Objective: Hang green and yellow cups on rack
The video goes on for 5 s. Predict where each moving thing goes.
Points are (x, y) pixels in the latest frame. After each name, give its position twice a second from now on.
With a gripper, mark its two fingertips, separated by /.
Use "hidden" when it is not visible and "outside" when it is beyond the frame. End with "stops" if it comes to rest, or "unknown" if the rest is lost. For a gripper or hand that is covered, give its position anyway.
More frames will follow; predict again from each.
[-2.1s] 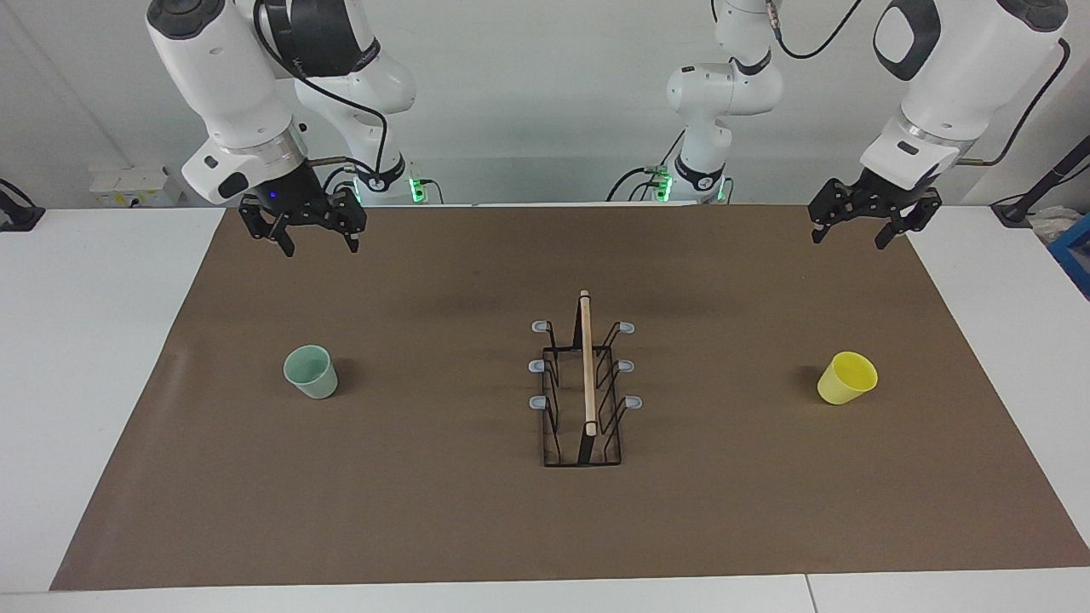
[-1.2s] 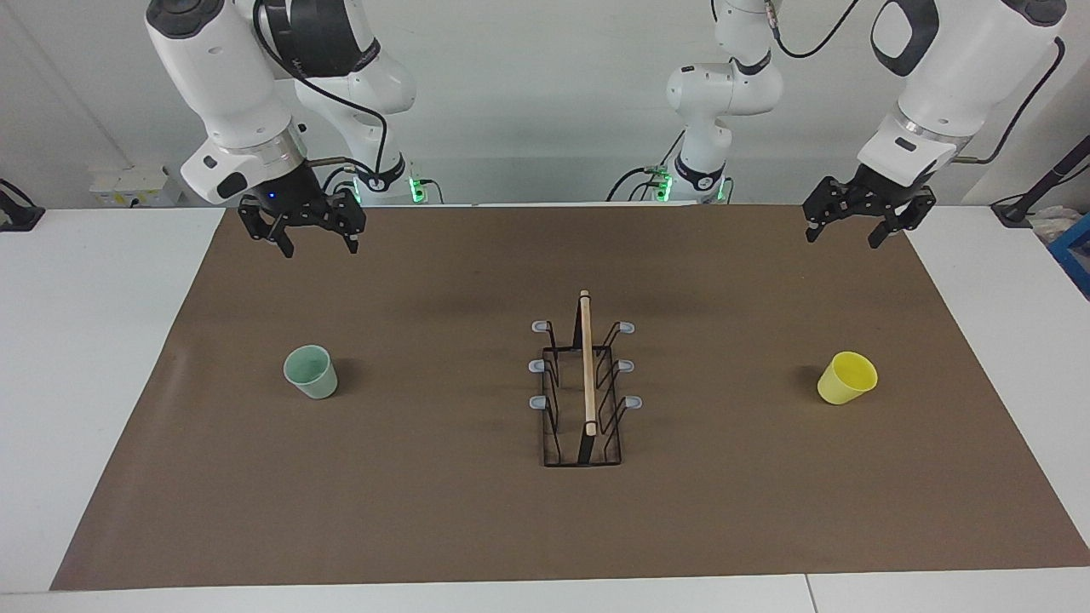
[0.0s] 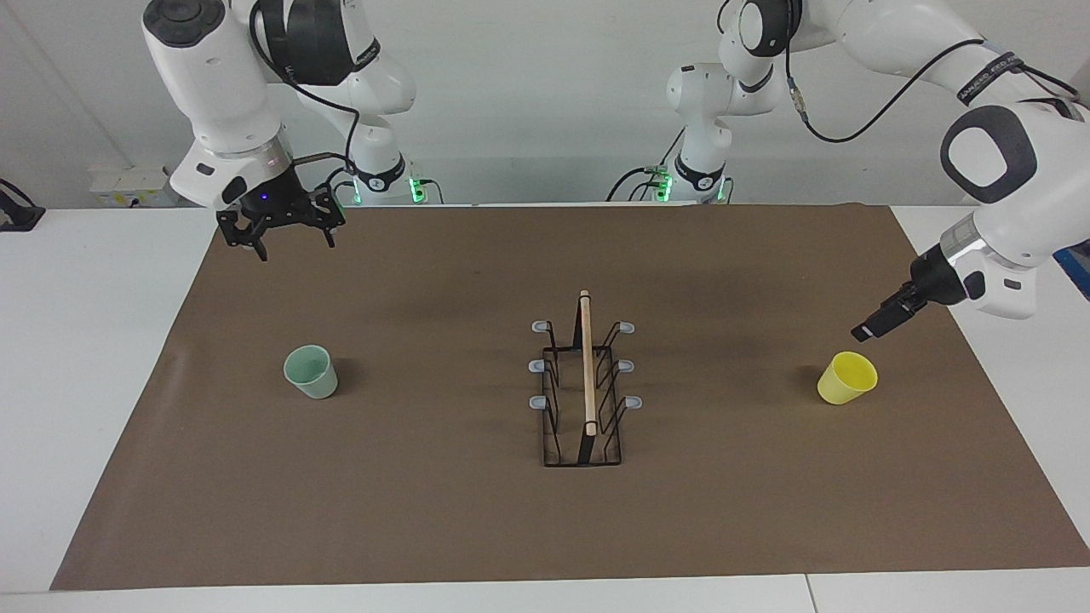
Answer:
robot's left gripper: (860, 340)/(884, 311) (884, 402)/(885, 360) (915, 420)/(903, 375) (927, 418)/(906, 375) (899, 400)/(871, 359) (870, 395)/(837, 358) (862, 405)/(826, 369) (859, 411)/(824, 377) (850, 424)/(822, 400) (869, 428)/(843, 401) (853, 413)/(843, 385)
robot's right gripper: (265, 256)/(326, 242) (253, 264)/(305, 236) (301, 307)/(335, 274) (325, 355)/(344, 318) (349, 380)/(358, 342) (352, 391)/(354, 353) (344, 394)/(343, 357) (326, 396)/(326, 360) (318, 397)/(318, 363) (310, 398)/(309, 364) (305, 396)/(304, 372)

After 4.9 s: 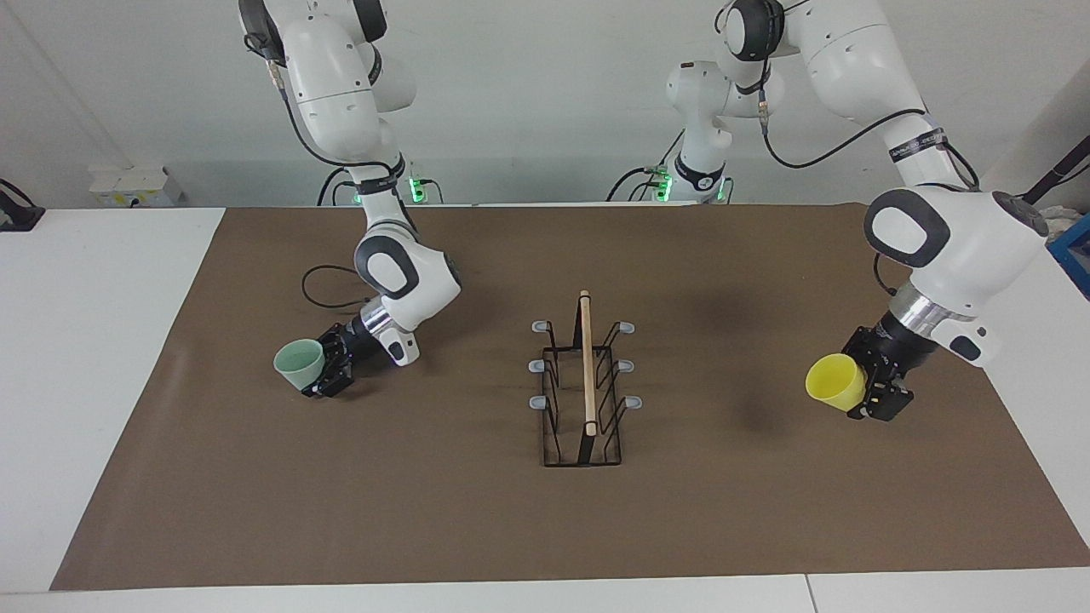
green cup: (303, 364) (310, 360) (360, 335) (399, 317) (480, 296) (518, 268) (522, 268) (529, 249) (531, 245) (540, 258) (551, 271)
yellow cup: (838, 381) (815, 366) (754, 348) (707, 334) (664, 320) (650, 315) (629, 322) (621, 337) stops
robot's left gripper: (855, 417)/(842, 388) (823, 394)/(826, 366) (759, 377)/(771, 350) (703, 355)/(719, 332) (663, 347)/(686, 330) (644, 339)/(669, 325) (631, 339)/(658, 326) (629, 339)/(667, 322) (664, 349)/(708, 331) (707, 351)/(758, 337) (764, 321)/(820, 318)
robot's right gripper: (305, 396)/(304, 372) (306, 396)/(307, 371) (338, 377)/(350, 352) (419, 342)/(437, 319) (476, 323)/(500, 297) (525, 297)/(550, 267) (528, 297)/(554, 263) (541, 264)/(563, 229) (540, 263)/(564, 229) (557, 271)/(578, 241) (561, 299)/(579, 271)

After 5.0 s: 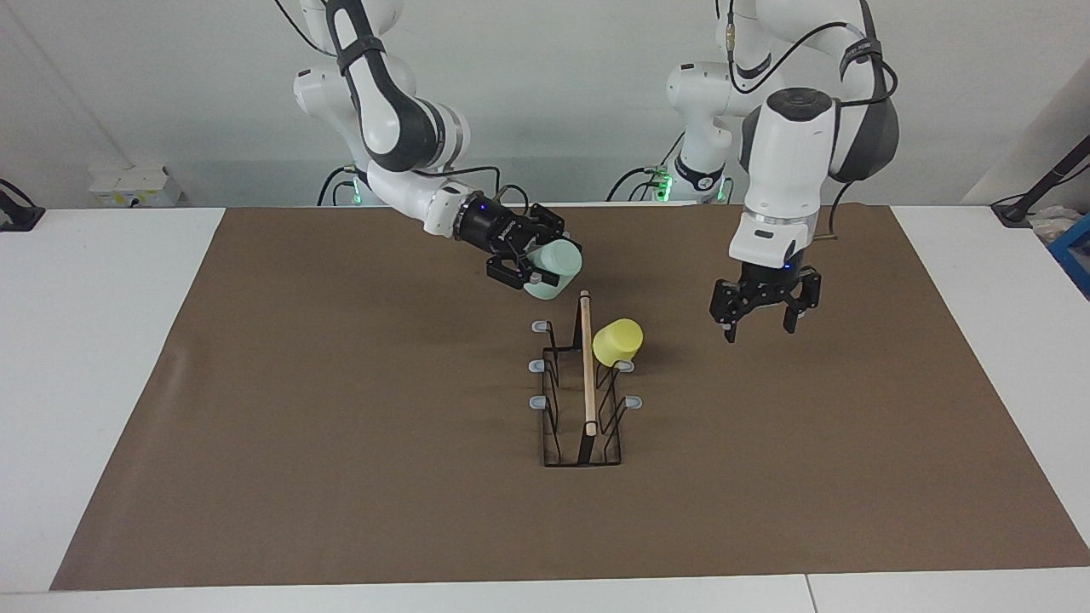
green cup: (552, 269) (542, 294) (541, 305) (550, 322) (551, 328) (547, 327) stops
robot's left gripper: (760, 323)/(816, 320) (807, 288)/(865, 291) (835, 272)/(897, 278) (838, 256)/(898, 262) (833, 250)/(892, 256) (832, 247)/(890, 250) (827, 233)/(886, 237) stops
robot's right gripper: (562, 297)/(580, 269) (550, 312)/(568, 284) (549, 316)/(569, 289) (558, 333)/(578, 304) (559, 343)/(578, 314) (555, 341)/(573, 313) (549, 343)/(569, 313) (538, 348)/(565, 309) (531, 328)/(561, 290) (508, 316)/(533, 276) (465, 303)/(482, 261)

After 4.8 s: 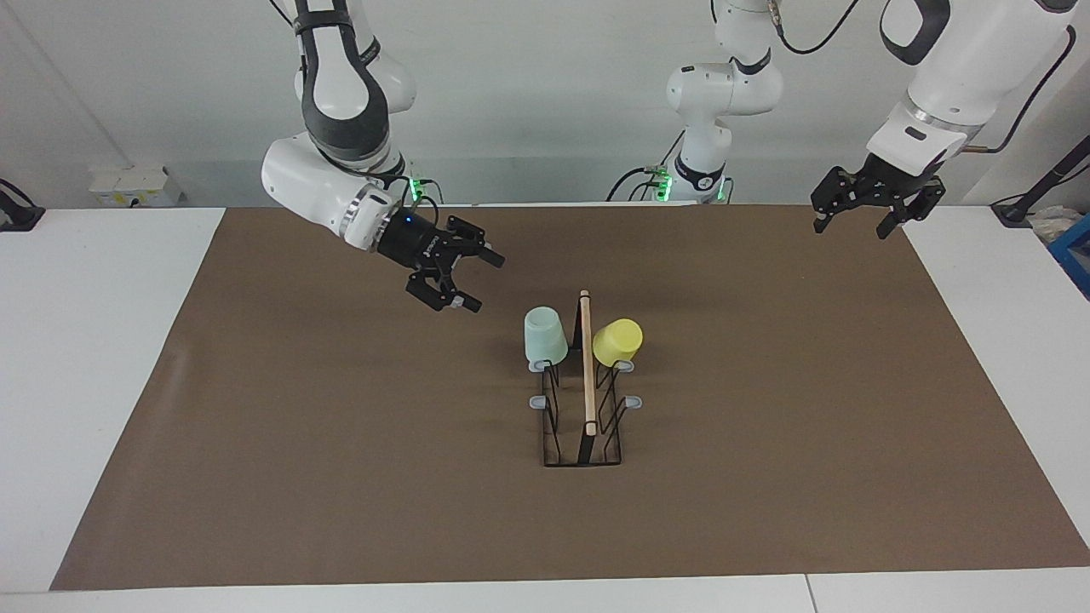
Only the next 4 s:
robot's right gripper: (483, 307)/(504, 266) (425, 284)/(437, 237) (365, 253)/(381, 202) (337, 254)/(371, 210) (320, 239)/(369, 211) (276, 243)/(330, 221) (276, 249)/(334, 234) (273, 256)/(332, 243) (274, 256)/(333, 244)

